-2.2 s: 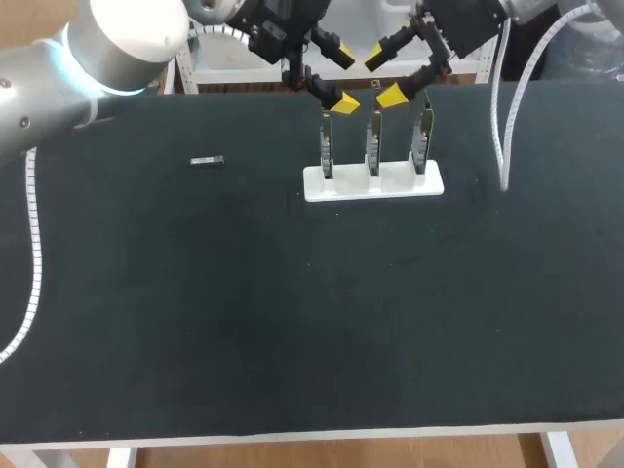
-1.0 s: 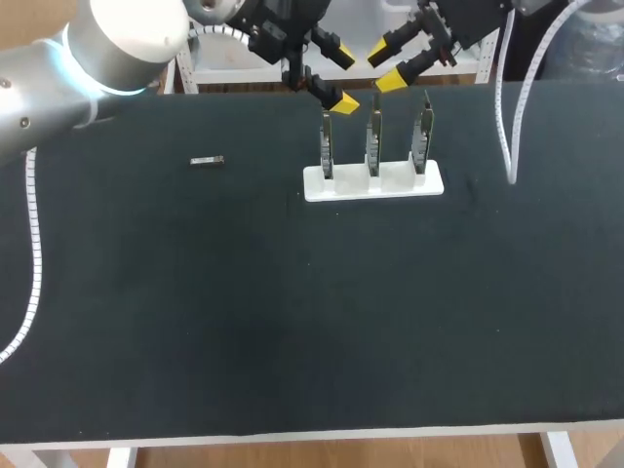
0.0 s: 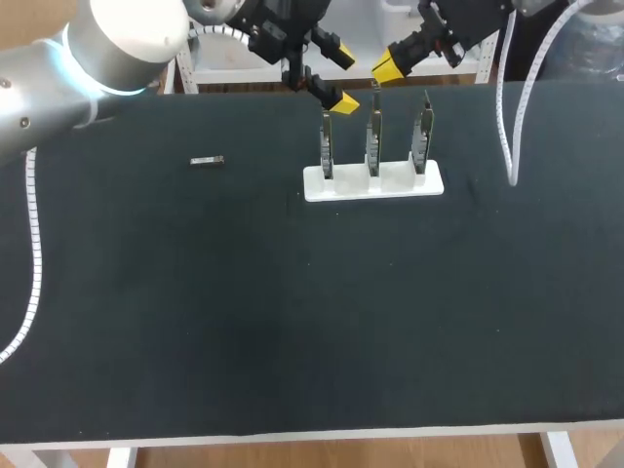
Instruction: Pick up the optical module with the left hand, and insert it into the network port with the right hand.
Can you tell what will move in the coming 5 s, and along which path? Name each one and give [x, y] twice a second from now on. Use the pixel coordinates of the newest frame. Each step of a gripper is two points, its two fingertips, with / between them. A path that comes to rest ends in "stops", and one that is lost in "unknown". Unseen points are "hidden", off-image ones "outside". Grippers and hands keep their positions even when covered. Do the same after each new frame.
silver optical module: [375, 95] [375, 97] [376, 101] [376, 106] [376, 111] stops
robot's right gripper: [374, 75]/[374, 74] [374, 80]/[374, 79] [373, 77]/[373, 76] [375, 86]/[375, 86] [376, 94]/[376, 94] [376, 95]/[375, 95] [375, 86]/[375, 85] [379, 92]/[378, 91] [377, 88]/[377, 88] [374, 92]/[374, 92] [374, 96]/[374, 96]

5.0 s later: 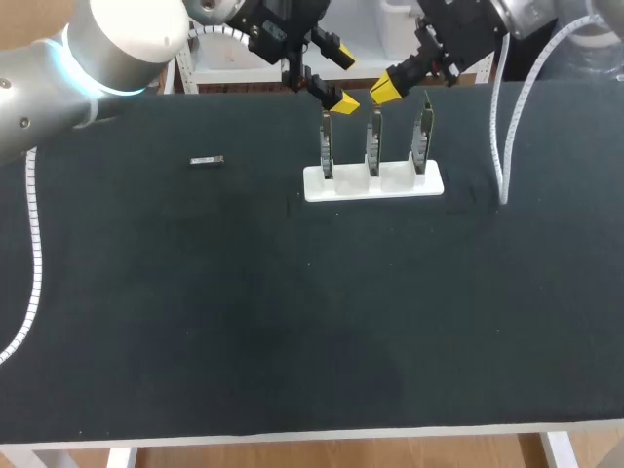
robot's right gripper: [374, 96]/[374, 96] [373, 100]/[373, 100] [372, 88]/[372, 88] [390, 78]/[390, 78] [435, 74]/[435, 74] [457, 67]/[456, 66] [458, 74]/[454, 57] [460, 84]/[453, 49] [482, 106]/[470, 69] stops

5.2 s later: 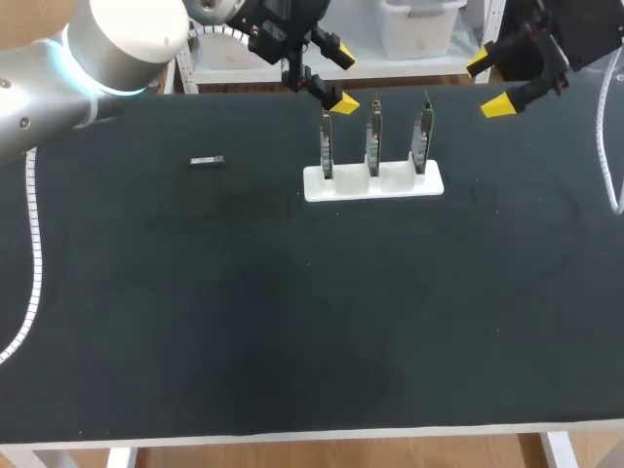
robot's left gripper: [351, 66]/[353, 106] [302, 53]/[306, 94] [264, 88]/[271, 127] [248, 108]/[258, 149] [244, 107]/[252, 150] [205, 87]/[215, 130] [207, 125]/[220, 163] [206, 125]/[219, 164] [204, 84]/[205, 132] [192, 102]/[194, 143] [191, 129]/[196, 169]

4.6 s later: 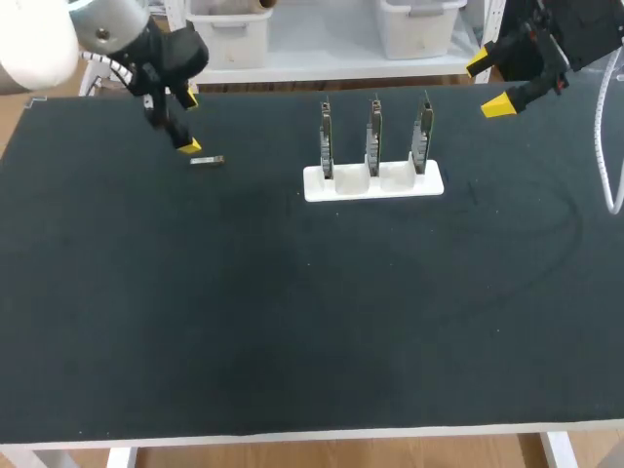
robot's left gripper: [191, 107]/[194, 148] [192, 129]/[197, 168] [190, 124]/[193, 164] [170, 119]/[173, 159] [184, 132]/[186, 168] [192, 135]/[193, 170] [195, 122]/[196, 159] [195, 135]/[195, 169] [194, 139]/[194, 173] [193, 138]/[193, 171] [191, 133]/[190, 168]

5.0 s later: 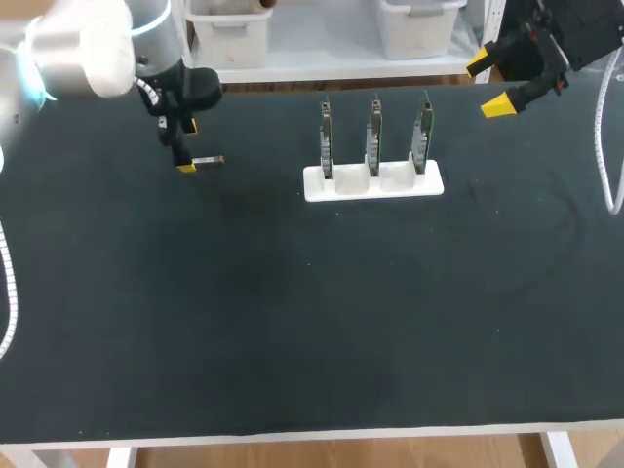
robot's left gripper: [191, 133]/[190, 168] [187, 142]/[187, 176] [191, 140]/[188, 175] [191, 140]/[188, 175] [192, 136]/[186, 171] [188, 128]/[183, 164] [186, 128]/[181, 164] [186, 128]/[181, 164] [201, 123]/[194, 160] [198, 123]/[191, 159] [185, 144]/[182, 177]

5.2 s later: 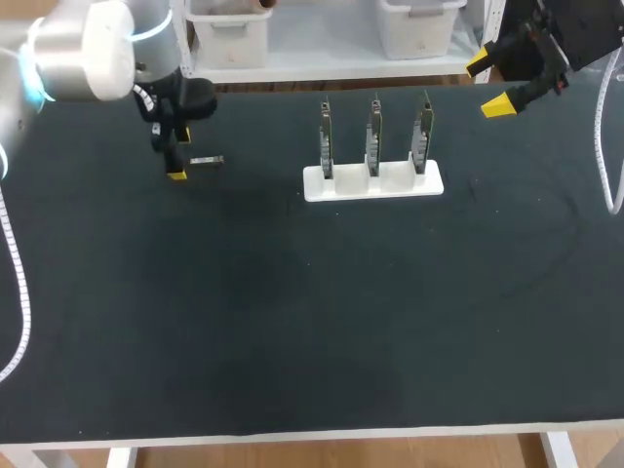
silver optical module: [207, 161] [207, 161] [207, 161] [207, 161] [207, 161] [208, 158] [210, 155] [212, 153] [219, 145] [206, 137] [209, 139]
robot's left gripper: [185, 142]/[181, 176] [190, 139]/[186, 173] [192, 141]/[188, 176] [195, 140]/[190, 175] [195, 140]/[190, 175] [195, 147]/[192, 170] [195, 156]/[195, 160] [195, 156]/[195, 161] [210, 144]/[209, 149] [193, 142]/[192, 146] [197, 143]/[196, 148]

